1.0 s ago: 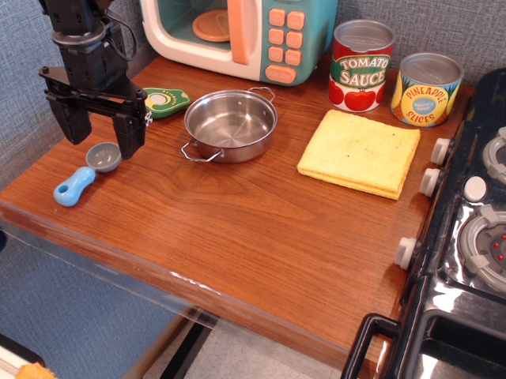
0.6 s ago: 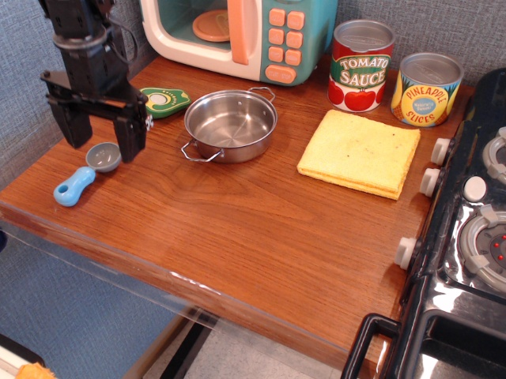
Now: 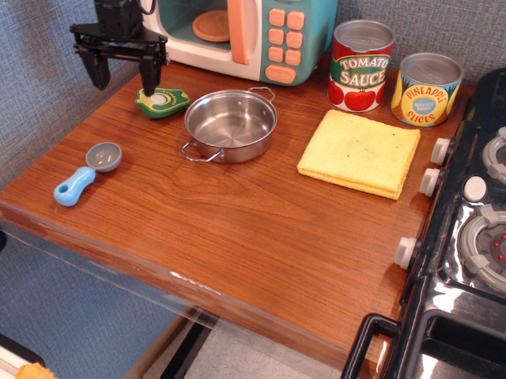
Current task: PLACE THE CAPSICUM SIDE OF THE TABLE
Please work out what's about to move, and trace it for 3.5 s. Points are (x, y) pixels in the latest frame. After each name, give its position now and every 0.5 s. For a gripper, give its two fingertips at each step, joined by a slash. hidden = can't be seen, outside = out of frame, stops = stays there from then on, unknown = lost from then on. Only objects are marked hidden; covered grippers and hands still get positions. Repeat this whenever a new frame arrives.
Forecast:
green toy capsicum half: (163, 103) (163, 104) (164, 104) (156, 93) (187, 123) (247, 233) (299, 265) (299, 265)
black robot gripper: (101, 89)/(149, 96) (119, 104)/(162, 110) (138, 122)/(177, 130) (125, 111)/(165, 118) (149, 140)/(191, 156) (201, 245)/(247, 271) (242, 269)/(298, 302) (204, 217)/(264, 254)

